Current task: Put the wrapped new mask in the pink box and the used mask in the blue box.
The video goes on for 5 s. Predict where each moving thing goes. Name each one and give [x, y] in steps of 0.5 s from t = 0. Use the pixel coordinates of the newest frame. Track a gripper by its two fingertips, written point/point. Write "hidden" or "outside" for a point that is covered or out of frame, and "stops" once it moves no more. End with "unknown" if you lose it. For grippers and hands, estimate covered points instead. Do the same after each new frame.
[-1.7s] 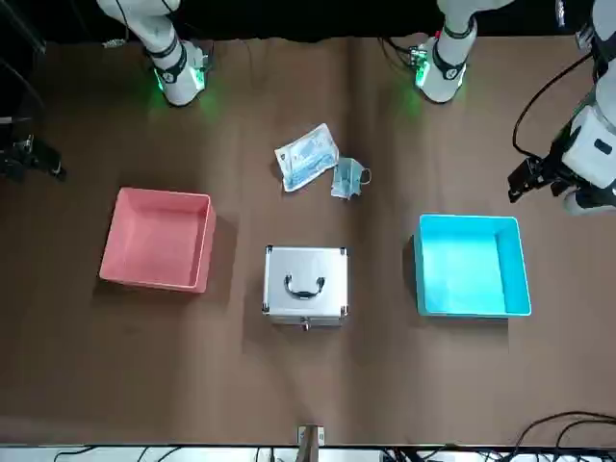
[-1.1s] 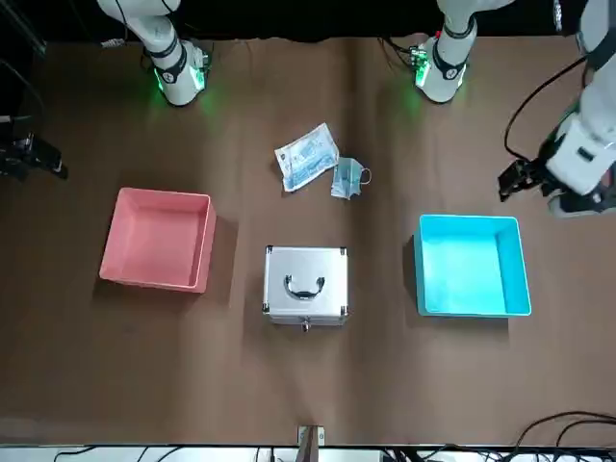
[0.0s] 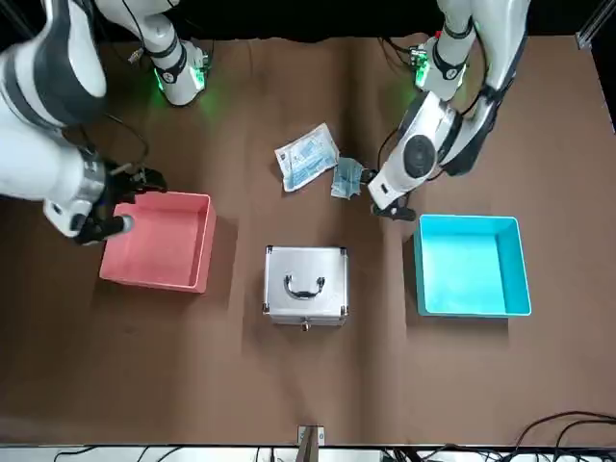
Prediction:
wrapped mask packet: [307, 157] [307, 157] [307, 157] [307, 157] [307, 157] [307, 157] [307, 157] [307, 157] [305, 154] [297, 165] [265, 185]
folded blue mask: [348, 178] [348, 178] [348, 178] [349, 179] [352, 183] [372, 198] [418, 233] [453, 267] [464, 284] [461, 281] [456, 275]
left gripper: [167, 184]/[163, 193] [220, 184]/[215, 192] [261, 183]/[256, 191] [281, 179]/[276, 188] [291, 168]/[287, 179] [298, 158]/[294, 169] [301, 156]/[297, 166] [301, 158]/[298, 164] [299, 157]/[296, 161] [289, 166]/[287, 171] [251, 183]/[249, 188]
right gripper: [363, 175]/[367, 187] [350, 174]/[354, 185] [345, 175]/[348, 184] [346, 177]/[349, 183] [350, 179]/[352, 183] [369, 189]/[371, 192] [413, 215]/[416, 219] [453, 249]/[455, 253] [468, 267]/[470, 271] [463, 264]/[466, 274] [465, 261]/[468, 271]

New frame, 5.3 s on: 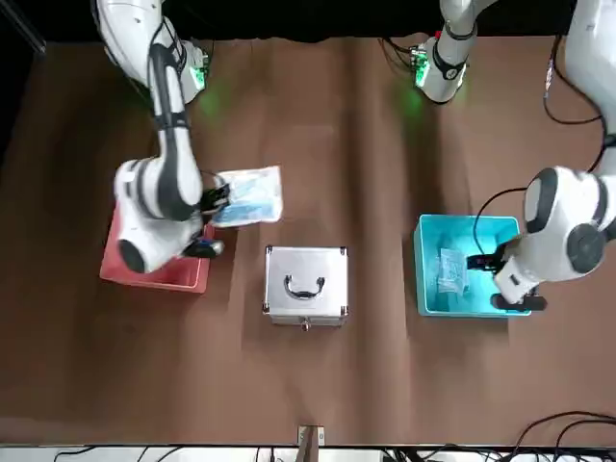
wrapped mask packet: [246, 196] [165, 218] [144, 223] [163, 233] [170, 242] stops
left gripper: [230, 193]/[228, 198] [149, 209]/[147, 214] [131, 215]/[129, 218] [145, 220]/[142, 226] [135, 219]/[131, 227] [110, 217]/[106, 223] [77, 201]/[75, 209] [64, 177]/[62, 185] [65, 179]/[64, 187] [64, 164]/[61, 171] [46, 150]/[42, 157]
right gripper: [467, 260]/[469, 269] [498, 225]/[499, 239] [525, 207]/[524, 226] [515, 199]/[515, 220] [509, 188]/[510, 209] [512, 181]/[513, 201] [510, 178]/[511, 198] [511, 179]/[512, 199] [512, 179]/[513, 199] [514, 178]/[515, 198] [516, 176]/[518, 196]

